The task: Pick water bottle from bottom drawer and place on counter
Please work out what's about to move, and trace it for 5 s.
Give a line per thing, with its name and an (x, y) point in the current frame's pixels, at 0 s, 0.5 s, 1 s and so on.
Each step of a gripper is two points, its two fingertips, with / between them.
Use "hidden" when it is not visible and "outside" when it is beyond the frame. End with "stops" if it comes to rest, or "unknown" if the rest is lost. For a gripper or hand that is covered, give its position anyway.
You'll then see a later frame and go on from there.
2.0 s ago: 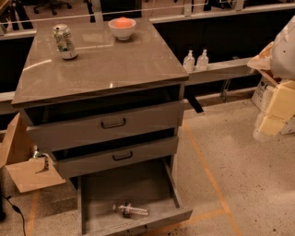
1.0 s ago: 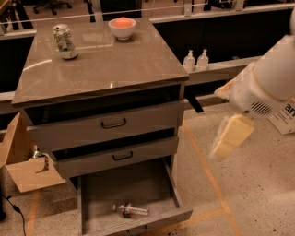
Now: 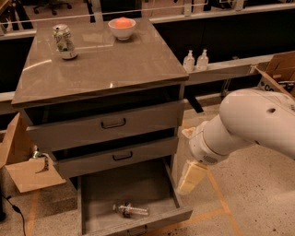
robot gripper: (181, 192)/(183, 132) (177, 194)/(184, 139) (171, 194)/(183, 149) (164, 195)/(177, 156) (161, 198)/(173, 162) (159, 200)/(169, 167) (156, 202)/(166, 168) (149, 204)/(158, 171) (142, 208)/(150, 175) (136, 207)/(145, 176) (130, 207)/(140, 177)

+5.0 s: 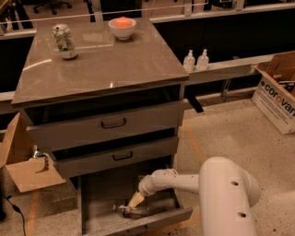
clear plastic water bottle: (131, 210) (131, 210) (131, 210) (131, 210) (131, 210) (132, 210) (134, 209) (141, 205) (145, 203) (142, 204) (140, 203)
robot gripper: (130, 207)/(140, 177) (125, 211)/(135, 182) (123, 215)/(132, 185) (124, 219)/(132, 190) (125, 220)/(131, 196) (126, 218)/(130, 202) (128, 214)/(131, 203) (134, 209)/(138, 198) (138, 207)/(143, 193) (136, 211)/(141, 194) (134, 211)/(139, 192)

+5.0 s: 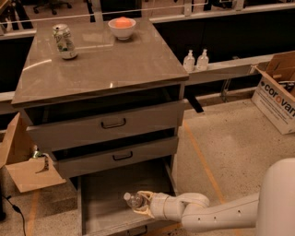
clear plastic water bottle: (140, 203) (140, 198) (140, 183) (139, 176) (138, 172) (137, 162) (135, 153) (133, 143) (132, 133) (131, 123) (130, 114)
robot gripper: (134, 211)/(139, 192) (134, 206)/(138, 187) (135, 190)/(136, 171) (135, 184)/(135, 165) (134, 180)/(133, 161) (131, 171)/(132, 150) (130, 162)/(131, 141) (128, 151)/(132, 130) (127, 140)/(132, 118) (126, 130)/(132, 109) (124, 120)/(133, 99)

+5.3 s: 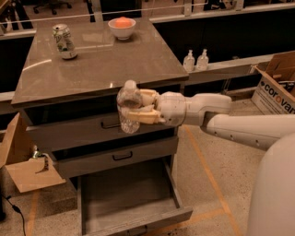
clear plastic water bottle: (130, 107) (136, 90) (141, 73) (145, 57) (142, 47) (137, 43) (133, 42) (130, 43) (128, 44) (128, 45) (128, 47)
robot gripper: (124, 113)/(133, 93) (129, 95)/(139, 77) (134, 76)/(145, 60) (138, 60)/(149, 45) (135, 49)/(146, 35) (130, 46)/(141, 32) (126, 45)/(136, 31) (123, 45)/(133, 32) (121, 45)/(131, 33) (124, 52)/(133, 33) (127, 60)/(136, 32)

